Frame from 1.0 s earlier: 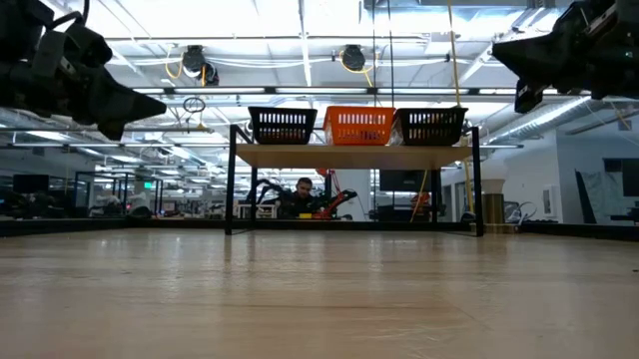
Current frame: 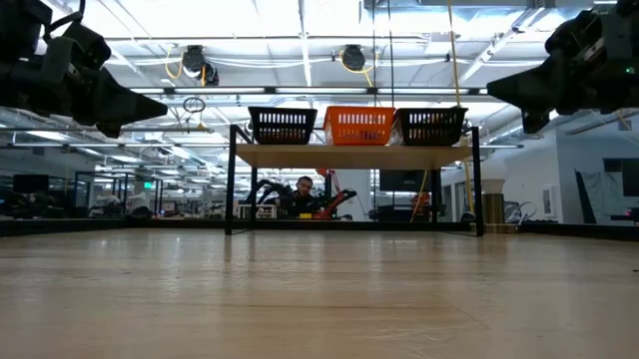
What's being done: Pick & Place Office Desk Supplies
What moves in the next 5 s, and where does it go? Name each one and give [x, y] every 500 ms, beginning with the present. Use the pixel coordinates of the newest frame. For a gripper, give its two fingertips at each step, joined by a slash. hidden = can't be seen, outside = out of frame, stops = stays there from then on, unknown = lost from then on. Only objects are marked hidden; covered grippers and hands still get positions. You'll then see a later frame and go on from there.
robot's right gripper: [493, 89]/[493, 89] [489, 104]/[489, 104] stops

